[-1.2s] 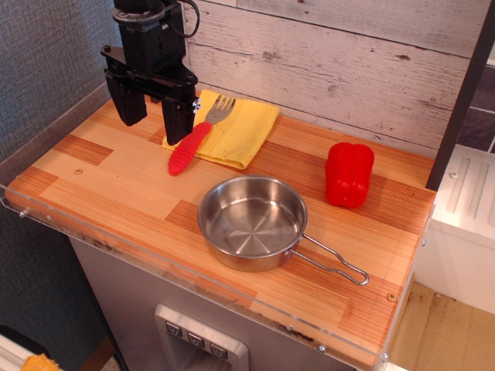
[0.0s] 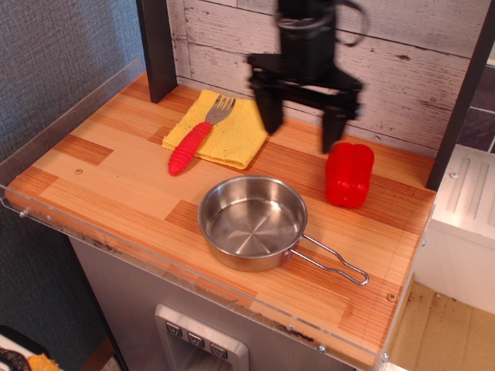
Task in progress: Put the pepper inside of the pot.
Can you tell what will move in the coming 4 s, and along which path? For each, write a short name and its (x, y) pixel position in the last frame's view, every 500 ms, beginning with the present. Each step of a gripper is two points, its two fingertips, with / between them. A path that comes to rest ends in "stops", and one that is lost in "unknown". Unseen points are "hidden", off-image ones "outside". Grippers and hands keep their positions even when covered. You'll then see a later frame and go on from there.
red bell pepper: (349, 175) (348, 175) (344, 174) (326, 166) (301, 152) (273, 152) (254, 197) (247, 219) (247, 224)
black robot gripper: (271, 132)/(328, 151) (316, 160)/(374, 181) (304, 182)/(360, 204) (284, 183)/(336, 205) (259, 169)/(305, 190) (231, 170)/(273, 190) (210, 210)/(250, 232) (204, 217)/(247, 242) (204, 209)/(251, 236)

